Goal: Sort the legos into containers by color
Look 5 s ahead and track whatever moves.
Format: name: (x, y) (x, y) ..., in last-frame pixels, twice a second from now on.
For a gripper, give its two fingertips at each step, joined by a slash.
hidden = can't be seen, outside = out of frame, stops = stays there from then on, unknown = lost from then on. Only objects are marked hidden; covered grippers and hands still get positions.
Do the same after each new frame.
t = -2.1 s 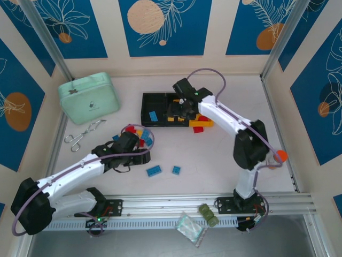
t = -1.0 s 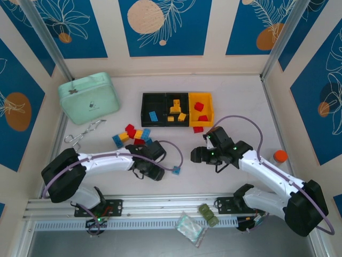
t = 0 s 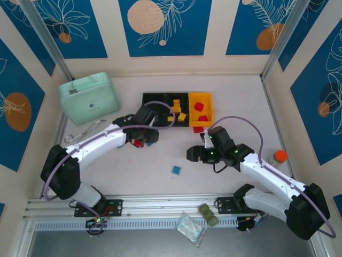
long blue brick: hidden (154, 118) (158, 114) (161, 114) stops
robot's left gripper: (151, 137)/(155, 137) (151, 113)/(156, 113) (153, 111)/(158, 111) (152, 113)/(161, 112) (139, 121)/(149, 120) (115, 144)/(129, 142) (113, 146)/(124, 143) (115, 145)/(120, 144) (118, 145)/(123, 143) (136, 132)/(140, 131) (150, 113)/(154, 113)
robot's right gripper: (188, 156)/(198, 157) (186, 155)/(196, 156) (186, 154)/(197, 155) (185, 154)/(196, 155) (183, 156)/(193, 157) (173, 159)/(184, 157) (171, 158)/(182, 157) (170, 157)/(181, 156) (168, 157)/(179, 155) (169, 155)/(180, 153) (174, 155)/(186, 154)

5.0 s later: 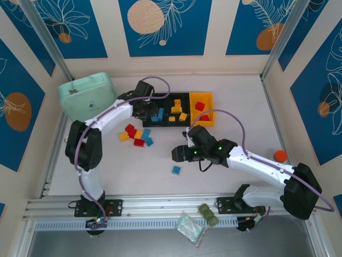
small blue brick: (149, 141) (149, 141) (149, 141) (149, 141) hidden hidden hidden hidden hidden hidden (159, 103)
robot's left gripper: (150, 114)/(154, 113) (154, 109)/(158, 108) (152, 108)/(160, 107) (147, 114)/(157, 114) (141, 142)/(153, 141) (142, 144)/(153, 143) (147, 142)/(155, 141) (151, 139)/(155, 139) (151, 130)/(155, 130) (151, 103)/(155, 103) (155, 101)/(159, 100)
robot's right gripper: (174, 155)/(186, 154) (177, 154)/(188, 154) (177, 155)/(188, 154) (177, 155)/(188, 154) (178, 155)/(189, 154) (180, 157)/(191, 156) (181, 158)/(192, 157) (182, 158)/(193, 158) (181, 157)/(192, 157) stops

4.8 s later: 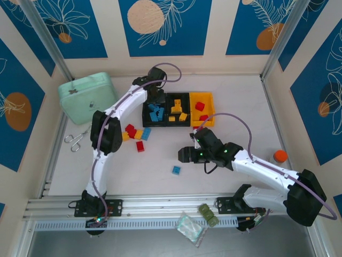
small blue brick: (176, 170) (176, 170) (176, 170) (176, 170) (176, 170) hidden hidden hidden hidden (149, 103) hidden
robot's left gripper: (155, 100)/(159, 100) (154, 100)/(162, 100) (152, 107)/(162, 107) (158, 143)/(169, 145) (169, 165)/(181, 169) (174, 168)/(178, 170) (164, 150)/(168, 151) (154, 114)/(159, 114) (152, 100)/(156, 101) (148, 100)/(157, 100) (144, 104)/(154, 104)
robot's right gripper: (181, 156)/(192, 155) (182, 155)/(193, 155) (183, 156)/(194, 156) (195, 161)/(206, 163) (202, 167)/(213, 172) (204, 167)/(215, 173) (197, 167)/(208, 172) (187, 160)/(198, 164) (187, 160)/(198, 163) (186, 159)/(197, 162) (183, 160)/(194, 162)

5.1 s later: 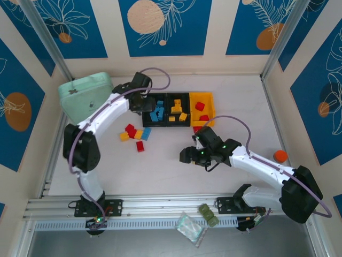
red brick: (140, 146) (140, 146) hidden hidden hidden hidden hidden (199, 116) (200, 113) stops
robot's left gripper: (141, 107)/(151, 107) (129, 136)/(142, 134) (134, 147)/(145, 146) (138, 146)/(143, 146) (163, 132)/(168, 132) (186, 118)/(191, 118) (196, 111)/(201, 112) (193, 112)/(203, 114) (185, 116)/(196, 119) (158, 141)/(170, 143) (150, 145)/(162, 146)
robot's right gripper: (182, 159)/(193, 161) (173, 151)/(185, 150) (174, 153)/(187, 152) (179, 150)/(191, 149) (204, 142)/(216, 147) (211, 148)/(222, 154) (211, 150)/(223, 156) (211, 150)/(222, 157) (203, 149)/(217, 154) (197, 140)/(213, 142) (193, 132)/(208, 133)

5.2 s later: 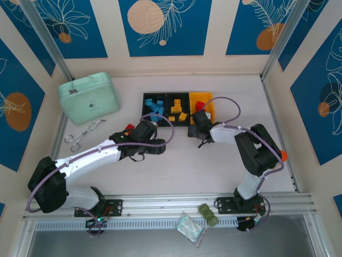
robot's left gripper: (149, 144)/(162, 145) (148, 145)/(161, 146) (148, 145)/(161, 146) (153, 146)/(165, 146) (154, 148)/(165, 148) (152, 149)/(164, 149) (152, 149)/(164, 149) (142, 147)/(155, 147) (142, 135)/(155, 136) (145, 135)/(156, 137) (148, 142)/(159, 144)
robot's right gripper: (194, 131)/(208, 132) (193, 130)/(205, 130) (193, 131)/(200, 131) (202, 127)/(211, 128) (200, 112)/(208, 114) (198, 104)/(206, 107) (196, 104)/(206, 107) (196, 112)/(207, 115) (200, 139)/(210, 142) (203, 141)/(213, 144) (203, 141)/(213, 144)

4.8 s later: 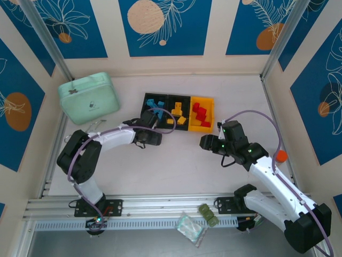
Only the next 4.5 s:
long blue brick: hidden (148, 143) hidden hidden hidden hidden hidden hidden (149, 117) (149, 117)
robot's left gripper: (147, 138)/(158, 140) (145, 140)/(157, 142) (145, 144)/(153, 146) (144, 140)/(150, 141) (143, 124)/(148, 125) (148, 110)/(153, 111) (143, 112)/(151, 114) (137, 115)/(147, 117) (120, 131)/(133, 131) (118, 136)/(130, 134)
robot's right gripper: (203, 142)/(213, 144) (202, 141)/(212, 144) (203, 142)/(212, 145) (197, 145)/(207, 147) (183, 144)/(192, 144) (183, 144)/(192, 144) (183, 144)/(192, 144) (183, 144)/(192, 144) (180, 146)/(189, 146) (180, 147)/(189, 147)

